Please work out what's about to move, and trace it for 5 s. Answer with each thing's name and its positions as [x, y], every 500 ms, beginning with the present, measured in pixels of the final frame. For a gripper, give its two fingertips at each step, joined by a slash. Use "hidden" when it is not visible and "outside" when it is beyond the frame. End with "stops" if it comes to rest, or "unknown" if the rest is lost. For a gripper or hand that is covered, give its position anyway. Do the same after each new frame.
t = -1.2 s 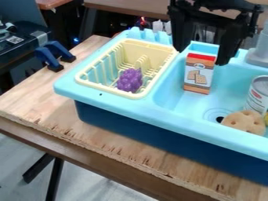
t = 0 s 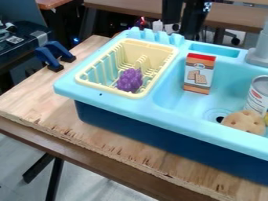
orange and white cracker box: [199, 74] [199, 74] [199, 74] [199, 74] [199, 74] [199, 74] [197, 66] [176, 54] [141, 48] [106, 42] [101, 49]
black robot gripper: [188, 36]/[170, 23] [184, 40]/[172, 27] [181, 43]/[172, 28] [190, 54]/[181, 39] [198, 67]/[190, 53] [201, 69]/[195, 57] [198, 59]/[195, 51] [177, 46]/[170, 39] [143, 40]/[133, 34] [110, 34]/[95, 29] [106, 42]/[90, 37]

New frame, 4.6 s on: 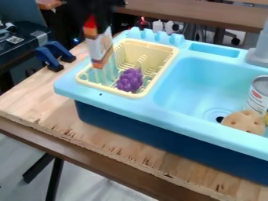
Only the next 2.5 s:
orange and white cracker box: [99, 41] [102, 51] [104, 61] [104, 71] stops
black robot gripper: [103, 33]/[87, 28] [106, 44]/[91, 39] [109, 54]/[95, 50] [107, 62]/[92, 57] [108, 48]/[84, 42] [108, 37]/[78, 30]

